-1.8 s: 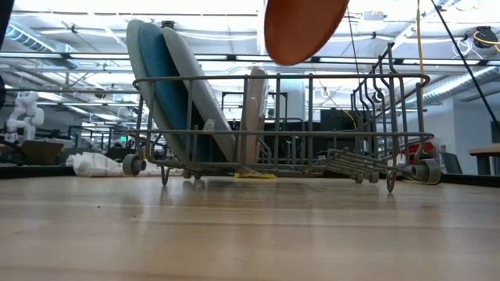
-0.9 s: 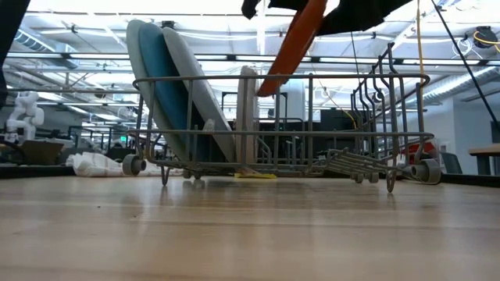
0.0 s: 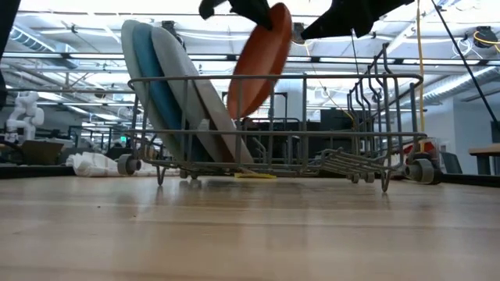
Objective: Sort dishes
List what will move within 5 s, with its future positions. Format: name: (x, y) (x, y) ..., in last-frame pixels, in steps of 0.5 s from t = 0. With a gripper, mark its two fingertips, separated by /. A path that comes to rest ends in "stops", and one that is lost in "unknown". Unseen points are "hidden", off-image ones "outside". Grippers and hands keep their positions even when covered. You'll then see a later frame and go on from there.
orange plate: (259, 61) (284, 44) (283, 53) (278, 52) (281, 74) (284, 97) (281, 104) (279, 110) (277, 112) (277, 112) (271, 114)
robot's left gripper: (273, 28)/(273, 28) (289, 8)/(289, 8) (287, 28)/(287, 28) (284, 40)/(284, 40) (284, 58)/(284, 58) (285, 87)/(285, 87) (284, 97)/(282, 98) (282, 102)/(280, 103) (277, 106)/(271, 111) (257, 82)/(250, 88) (270, 26)/(265, 23)

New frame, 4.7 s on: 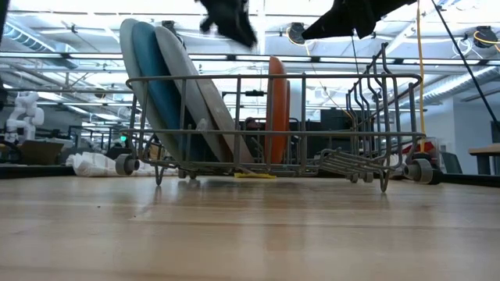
orange plate: (277, 112) (267, 116) (256, 119) (252, 121) stops
robot's left gripper: (257, 46)/(252, 53) (276, 39)/(275, 35) (265, 73)/(267, 68) (262, 11)/outside outside outside outside outside outside outside outside
robot's right gripper: (302, 37)/(302, 37) (304, 26)/(304, 26) outside outside outside outside outside outside outside outside outside

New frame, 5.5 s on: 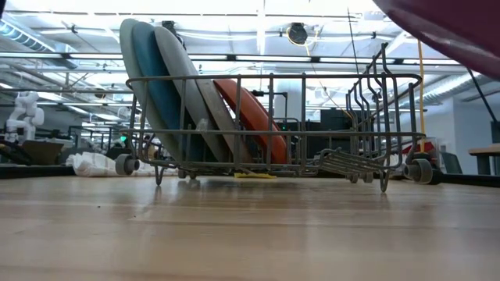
purple plate: (469, 17) (372, 7) (311, 2) (294, 2) (292, 15) (290, 28) (287, 29) (303, 24) (310, 50) (304, 63) (301, 65)
robot's left gripper: outside outside outside outside outside outside outside outside (306, 31)/(305, 32) (294, 46)/(294, 47) (296, 41)/(296, 41)
robot's right gripper: (414, 26)/(414, 26) outside outside outside outside outside outside (313, 5)/(313, 5) (312, 31)/(312, 31) (309, 44)/(309, 44) (306, 52)/(306, 52)

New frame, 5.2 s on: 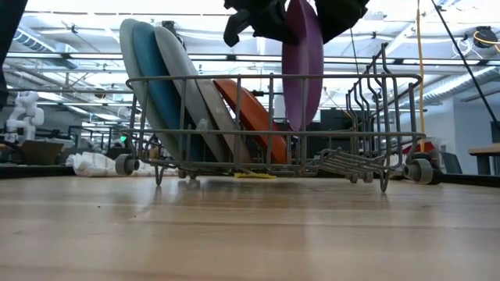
orange plate: (252, 121) (252, 121) (245, 121) (243, 121) stops
purple plate: (303, 64) (311, 65) (304, 65) (295, 44) (284, 73) (283, 80) (283, 86) (282, 94) (281, 97) stops
gray wire dish rack: (274, 125) (274, 125) (263, 124) stops
robot's left gripper: (300, 39)/(299, 39) (308, 39)/(308, 40) (303, 38)/(303, 38) (295, 10)/(295, 11) (282, 45)/(282, 45) (283, 51)/(283, 52) (283, 57)/(283, 57) (284, 71)/(283, 71) (289, 65)/(289, 65) (281, 74)/(279, 76) (284, 72)/(277, 79)
robot's right gripper: (305, 51)/(305, 51) (310, 53)/(310, 53) (325, 18)/(325, 18) stops

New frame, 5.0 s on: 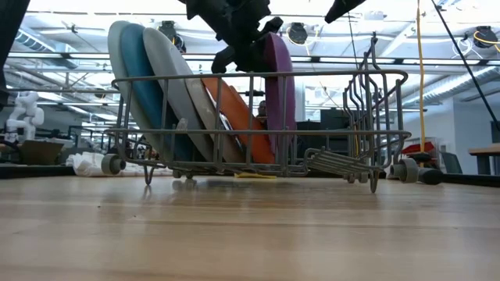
purple plate: (280, 98) (280, 101) (280, 103) (279, 106) (276, 112) (272, 114) (269, 115) (263, 118) (259, 121) stops
robot's left gripper: (284, 72)/(277, 79) (292, 64)/(283, 73) (293, 63)/(284, 73) (287, 67)/(279, 76) (276, 76)/(266, 84) (266, 78)/(256, 86) (264, 73)/(246, 87) (248, 54)/(229, 69) outside outside outside
robot's right gripper: (325, 22)/(325, 22) (325, 21)/(325, 21) (325, 21)/(325, 21) (325, 22)/(325, 22) (325, 22)/(325, 22) (325, 22)/(325, 22) (325, 22)/(325, 22) (325, 21)/(325, 21) (324, 19)/(324, 19) outside outside

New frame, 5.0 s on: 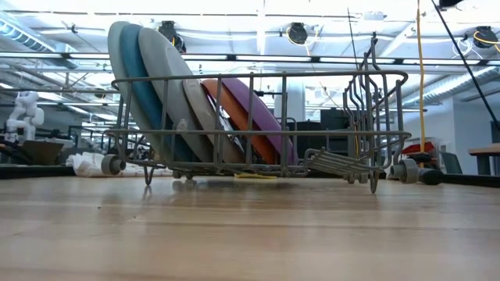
robot's left gripper: outside outside (99, 24)/(99, 23) (98, 32)/(98, 32) (95, 42)/(95, 41) (97, 43)/(96, 43) (102, 48)/(102, 48) stops
robot's right gripper: outside (436, 13)/(436, 13) (437, 49)/(437, 49) (457, 35)/(457, 35) (476, 19)/(476, 19) (444, 40)/(444, 40) (420, 52)/(419, 53) stops

